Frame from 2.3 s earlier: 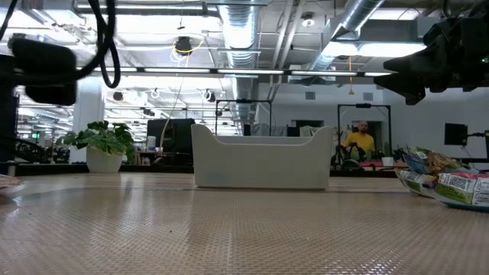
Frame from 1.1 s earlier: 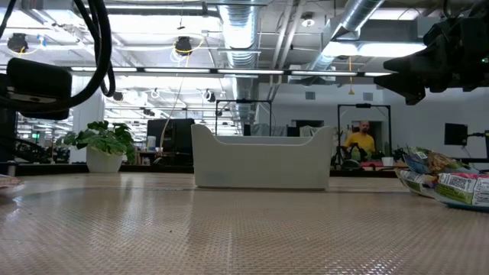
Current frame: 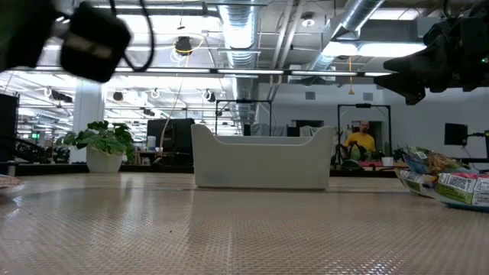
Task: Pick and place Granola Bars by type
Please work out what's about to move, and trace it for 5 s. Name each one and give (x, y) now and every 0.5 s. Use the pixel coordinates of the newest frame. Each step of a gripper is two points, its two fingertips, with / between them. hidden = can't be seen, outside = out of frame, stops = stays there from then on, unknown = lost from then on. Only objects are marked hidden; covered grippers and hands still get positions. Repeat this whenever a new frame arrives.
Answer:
blue and orange granola bar: hidden hidden (272, 27) (263, 63) hidden hidden hidden hidden hidden hidden hidden
robot's left gripper: outside outside (272, 12)/(272, 9) (264, 69)/(264, 67) (244, 107)/(244, 107) (243, 109)/(244, 104) (244, 95)/(243, 86) (151, 68)/(124, 54) (0, 137)/outside outside outside

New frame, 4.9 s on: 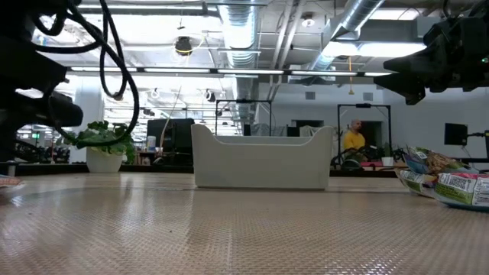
orange-brown granola bar: (6, 183) (9, 182) (47, 139) (138, 33) (206, 8) (248, 17) (260, 48) (259, 92) (256, 131) hidden hidden
robot's left gripper: outside outside outside (155, 8)/outside outside (275, 16)/(275, 12) (269, 51)/(270, 48) (266, 99)/(266, 97) (253, 137)/(253, 133) (262, 128)/(263, 120) (245, 73)/(244, 61)

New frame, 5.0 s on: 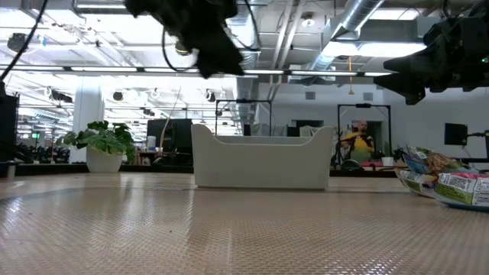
pink and light blue granola bar: hidden hidden hidden hidden hidden hidden hidden hidden hidden (228, 77) (251, 63)
robot's left gripper: (245, 73)/(244, 61) (76, 87)/(77, 79) outside outside outside outside outside outside (23, 156)/(25, 154) (251, 60)/(251, 57) outside

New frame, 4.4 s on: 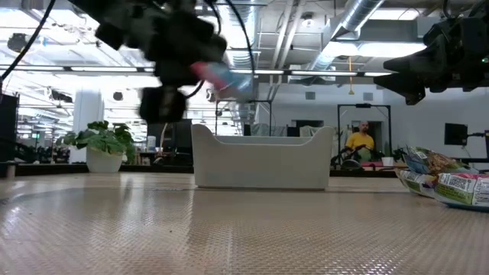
pink and light blue granola bar: (224, 79) (246, 66) (268, 52) (254, 81) (249, 104) hidden hidden hidden hidden hidden hidden
robot's left gripper: (226, 81)/(227, 77) outside (277, 22)/(276, 20) (251, 81)/(252, 80) (249, 107)/(249, 106) (252, 121)/(253, 120) (254, 116)/(258, 111) (220, 96)/(224, 90) (163, 108)/(160, 100) (145, 100)/(139, 94) (136, 86)/(132, 79)

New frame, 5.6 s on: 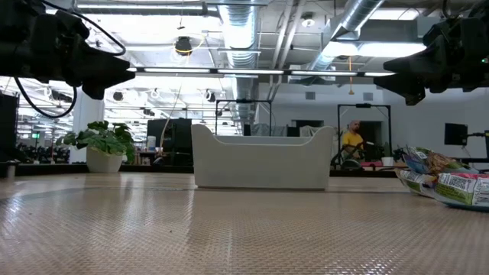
dark blue granola bar: (436, 163) (436, 163) (436, 163) (436, 163) (436, 163) (436, 163) (431, 162) (360, 111) (306, 40) (277, 61) (261, 98)
robot's right gripper: (382, 68)/(373, 81) (382, 68)/(373, 82) (384, 52)/(377, 81) (395, 57)/(392, 85) (470, 99)/(433, 118) (469, 169)/(434, 168) (456, 178)/(441, 178) (361, 126)/(359, 128) (294, 22)/(294, 26) (272, 58)/(273, 60) (256, 100)/(257, 100)

